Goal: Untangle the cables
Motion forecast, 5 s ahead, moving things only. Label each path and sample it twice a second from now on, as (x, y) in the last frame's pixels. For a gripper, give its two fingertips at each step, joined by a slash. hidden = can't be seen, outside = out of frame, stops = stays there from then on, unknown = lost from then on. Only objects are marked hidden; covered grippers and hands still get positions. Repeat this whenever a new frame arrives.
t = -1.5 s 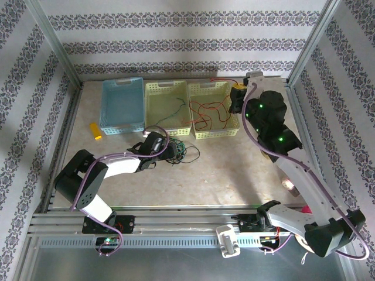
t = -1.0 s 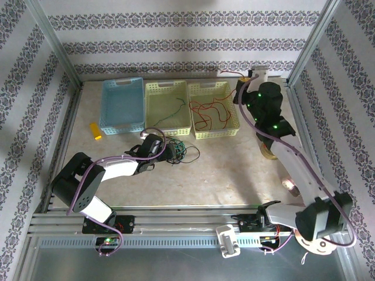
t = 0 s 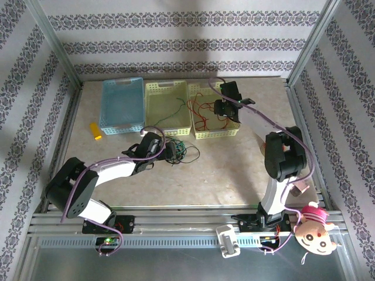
green cable: (179, 149) (178, 149) (178, 149) (179, 149) (188, 148) (194, 148) (197, 149) (193, 147) stops
green cable: (177, 148) (177, 148) (176, 148) (177, 148) (186, 148) (192, 149) (195, 149) (191, 147) stops
black cable: (174, 153) (174, 153) (174, 153) (175, 152) (184, 150) (190, 149) (194, 151) (190, 151) (188, 153) (186, 155) (185, 158)
black cable: (176, 152) (176, 152) (175, 152) (177, 152) (187, 151) (193, 150) (195, 151) (192, 152) (190, 154) (190, 157) (189, 160)
black cable: (186, 153) (185, 153) (185, 153) (187, 153) (197, 152) (203, 152) (205, 152) stops
black cable: (175, 150) (175, 150) (175, 150) (177, 150) (186, 150) (193, 150) (195, 150) (192, 150) (190, 152) (189, 154) (188, 157)
robot's left gripper: (153, 151)/(172, 148) (154, 147)/(172, 144) (153, 150)/(171, 147) (151, 152)/(168, 149) (153, 153)/(169, 150) (161, 153)/(176, 151) (193, 151)/(201, 154) (187, 150)/(187, 150) (156, 136)/(156, 136) (169, 144)/(169, 144) (186, 152)/(186, 152)
robot's right gripper: (219, 108)/(227, 108) (199, 128)/(207, 126) (185, 154)/(192, 152) (181, 160)/(187, 157) (194, 160)/(194, 160) (209, 159)/(209, 159) (210, 159)/(210, 159) (211, 159)/(211, 159) (223, 153)/(223, 153) (219, 148)/(226, 150) (197, 141)/(206, 139)

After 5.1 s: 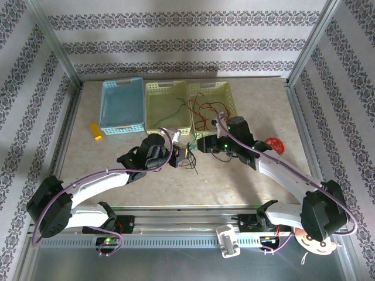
green cable: (192, 145) (190, 145) (189, 145) (186, 147) (184, 150) (186, 152) (186, 153) (185, 152) (186, 149) (185, 134) (190, 121)
green cable: (188, 148) (183, 148) (178, 148) (176, 148) (173, 148) (175, 149) (175, 149) (175, 149) (174, 149) (173, 146) (171, 148)
black cable: (185, 159) (179, 159) (173, 160) (169, 160) (168, 160) stops
robot's left gripper: (186, 150)/(186, 150) (186, 150)/(186, 150) (167, 147)/(167, 147) (152, 147)/(152, 147) (157, 153)/(157, 153) (166, 152)/(166, 152) (166, 153)/(166, 153) (166, 153)/(166, 153) (166, 153)/(167, 153) (157, 153)/(173, 153) (146, 151)/(163, 148)
robot's right gripper: (197, 143)/(205, 141) (196, 141)/(197, 141) (210, 138)/(210, 138) (230, 136)/(230, 136) (222, 139)/(222, 139) (192, 146)/(200, 145) (196, 153)/(204, 152) (193, 150)/(199, 150) (197, 147)/(197, 147) (212, 129)/(212, 129) (226, 124)/(226, 124)

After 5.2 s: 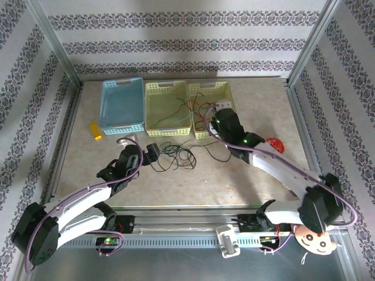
green cable: (192, 116) (177, 117) (171, 118) stops
green cable: (171, 149) (171, 149) (171, 149) (171, 149) (172, 148) (178, 147) (178, 144) (181, 141) (177, 123) stops
robot's left gripper: (136, 151)/(154, 146) (131, 154)/(150, 148) (148, 151)/(165, 149) (158, 143)/(169, 143) (161, 149)/(165, 149) (170, 145)/(170, 145) (175, 143)/(175, 143) (177, 139)/(177, 139) (169, 120)/(169, 120) (165, 125)/(183, 124) (151, 154)/(170, 157)
robot's right gripper: (216, 118)/(216, 118) (184, 104)/(191, 104) (199, 115)/(207, 115) (209, 134)/(216, 134) (209, 134)/(217, 133) (194, 150)/(202, 148) (184, 147)/(192, 146) (198, 144)/(202, 145) (201, 139)/(206, 140) (205, 141)/(212, 142) (206, 143)/(213, 144)

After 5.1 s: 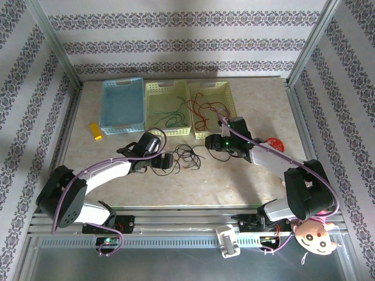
black cable: (165, 163) (172, 161) (171, 149) (165, 132) (161, 117) (156, 101) (150, 88) (142, 99) (134, 110) (131, 114) (131, 114)
black cable: (188, 159) (189, 158) (184, 155) (179, 155) (177, 157) (177, 159) stops
robot's left gripper: (150, 157)/(169, 160) (156, 158)/(161, 159) (159, 145)/(159, 145) (150, 126)/(150, 126) (141, 106)/(141, 106) (136, 84)/(136, 84) (119, 64)/(119, 64) (115, 88)/(116, 88) (126, 120)/(142, 116) (163, 158)/(177, 160) (164, 167)/(170, 168)
robot's right gripper: (206, 142)/(213, 143) (206, 142)/(213, 143) (209, 140)/(216, 141) (214, 136)/(221, 138) (214, 136)/(221, 138) (215, 136)/(222, 137) (214, 136)/(221, 138) (214, 137)/(221, 138) (211, 139)/(218, 140) stops

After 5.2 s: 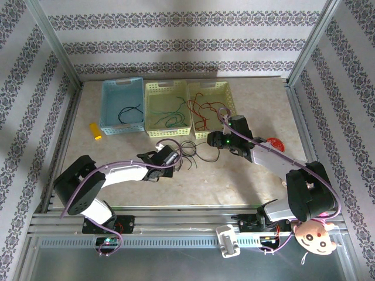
black cable: (176, 162) (165, 140) (154, 118) (139, 111) (130, 114) stops
black cable: (202, 151) (196, 150) (191, 148) (189, 148) (189, 148) (189, 148) (191, 146) (193, 145) (186, 132) (171, 118) (144, 97)
black cable: (189, 150) (188, 151) (186, 152) (185, 152) (185, 152) (185, 152) (188, 155) (191, 157) (196, 159) (199, 160) (199, 160)
robot's left gripper: (166, 168)/(166, 168) (161, 130)/(161, 130) (158, 113)/(158, 113) (122, 105)/(122, 105) (144, 116)/(159, 114) (160, 148)/(175, 149) (165, 141)/(175, 141) (176, 132)/(176, 132) (168, 115)/(168, 115) (156, 103)/(156, 103) (120, 66)/(120, 66)
robot's right gripper: (209, 138)/(216, 139) (216, 136)/(223, 138) (217, 137)/(224, 139) (208, 137)/(215, 138) (205, 142)/(213, 143) (207, 140)/(214, 140) (207, 140)/(214, 141) (201, 146)/(208, 146) (204, 150)/(211, 151) (203, 144)/(211, 145) (202, 128)/(212, 127)

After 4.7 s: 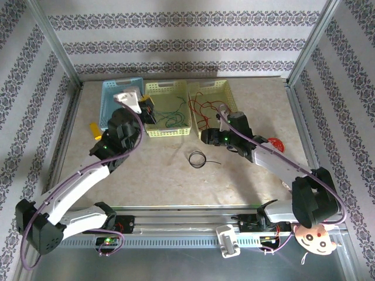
black cable: (161, 114) (134, 87) (124, 100) (120, 108) (116, 110) stops
black cable: (199, 160) (199, 160) (199, 160) (199, 160) (199, 160) (199, 160) (201, 156) (203, 149) (206, 144) (209, 143) (207, 152)
robot's left gripper: (148, 97)/(148, 97) (99, 58)/(99, 58) (98, 79)/(98, 79) (107, 98)/(107, 98) (123, 101)/(145, 96) (177, 146)/(193, 151) (188, 153)/(188, 153) (197, 140)/(197, 140) stops
robot's right gripper: (202, 135)/(210, 136) (207, 124)/(217, 124) (208, 128)/(218, 128) (206, 131)/(216, 132) (207, 134)/(217, 134) (213, 132)/(224, 134) (214, 138)/(225, 140) (207, 144)/(215, 145) (214, 140)/(214, 140) (214, 137)/(219, 138) (226, 137)/(227, 137)

